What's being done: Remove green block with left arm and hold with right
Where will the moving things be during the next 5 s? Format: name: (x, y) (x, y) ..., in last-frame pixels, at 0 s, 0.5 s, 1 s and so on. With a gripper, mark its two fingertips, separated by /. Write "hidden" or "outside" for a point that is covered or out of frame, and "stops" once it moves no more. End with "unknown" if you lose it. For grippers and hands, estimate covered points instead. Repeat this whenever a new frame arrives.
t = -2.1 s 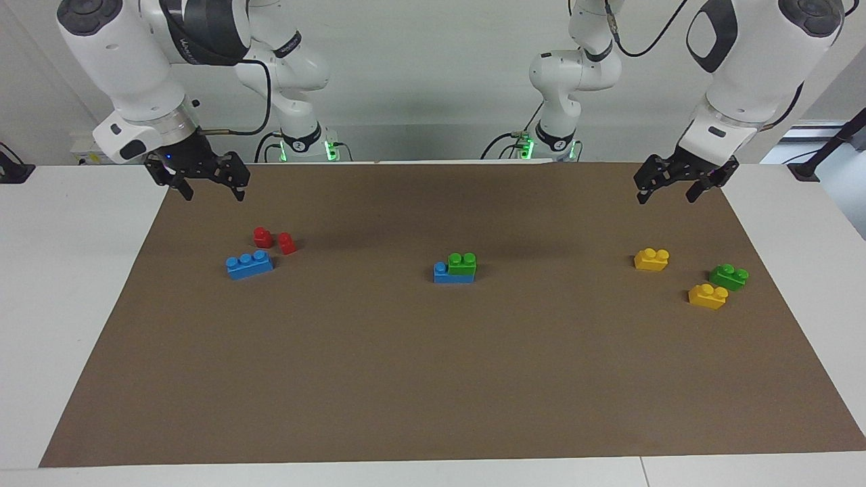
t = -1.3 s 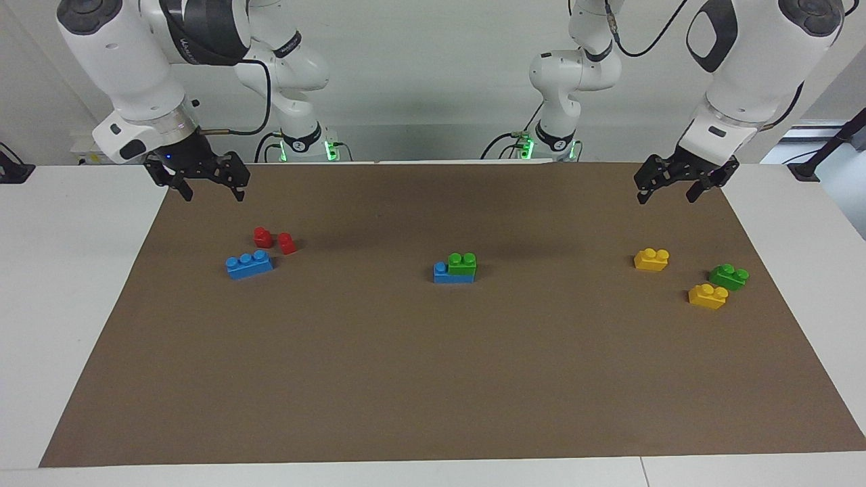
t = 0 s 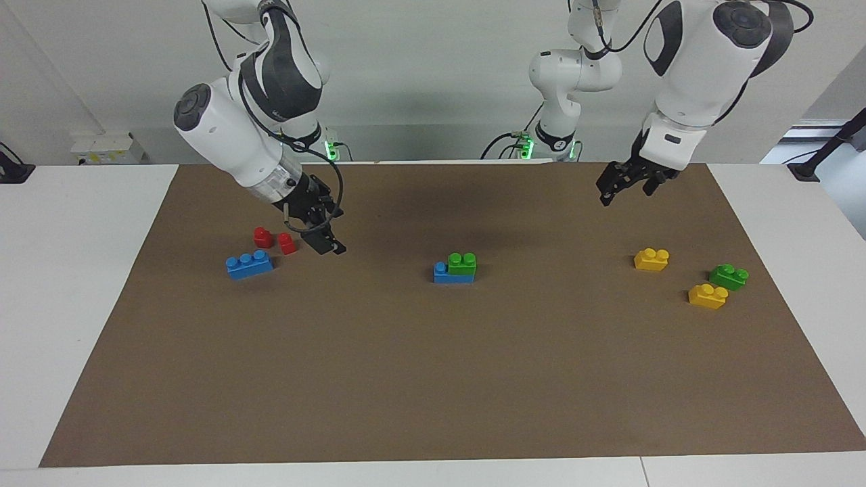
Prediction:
green block: (461, 264) (461, 264) (461, 264) (461, 264) (461, 264) (460, 264) (460, 266) (459, 266) (460, 266) (485, 252) (559, 262)
long blue block: (453, 273) (453, 273) (453, 273) (453, 273) (453, 273) (455, 273) (455, 275) (455, 276) (455, 276) (455, 276) (411, 270)
robot's left gripper: (607, 202)/(646, 192) (570, 214)/(592, 191) (520, 230)/(524, 200) (502, 254)/(497, 222) (489, 268)/(480, 237) (470, 276)/(463, 246) (472, 278)/(464, 247) (470, 276)/(464, 257) (468, 275)/(466, 264) (494, 261)/(490, 250) (574, 270)/(570, 258)
robot's right gripper: (340, 217)/(343, 250) (380, 240)/(382, 272) (408, 245)/(412, 273) (423, 249)/(426, 279) (438, 255)/(441, 284) (443, 264)/(444, 287) (443, 273)/(443, 284) (443, 273)/(443, 284) (443, 273)/(443, 284) (444, 274)/(444, 285) (403, 269)/(403, 281)

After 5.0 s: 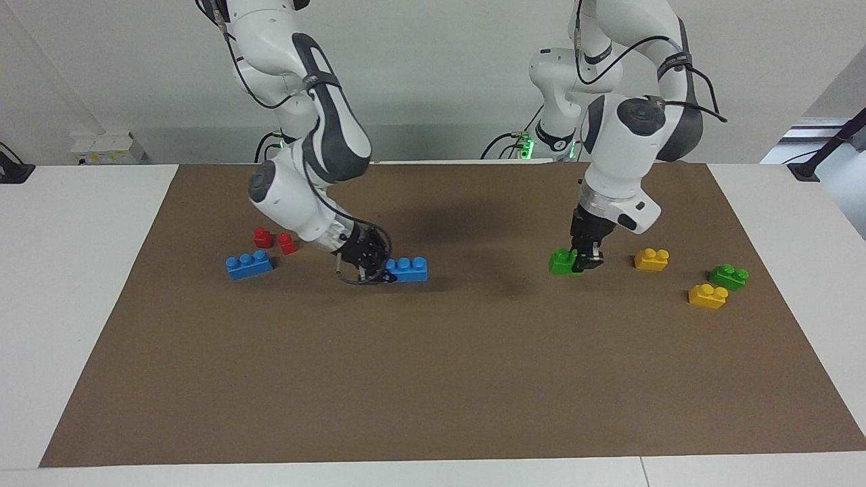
green block: (566, 262) (622, 276) (639, 302) (647, 308) stops
long blue block: (407, 269) (306, 274) (296, 290) stops
robot's left gripper: (580, 271)/(577, 259) (638, 287)/(635, 275) (651, 312)/(649, 300) (661, 318)/(659, 307) (659, 326)/(660, 299) (665, 319)/(670, 290) (668, 269)/(691, 248) (663, 213)/(702, 203) (658, 181)/(702, 179) (657, 173)/(702, 170) (656, 173)/(701, 171)
robot's right gripper: (394, 268)/(394, 280) (296, 272)/(295, 284) (288, 289)/(287, 300) (284, 293)/(283, 304) (279, 268)/(281, 295) (254, 215)/(274, 239) (202, 185)/(247, 188) (194, 185)/(244, 184) stops

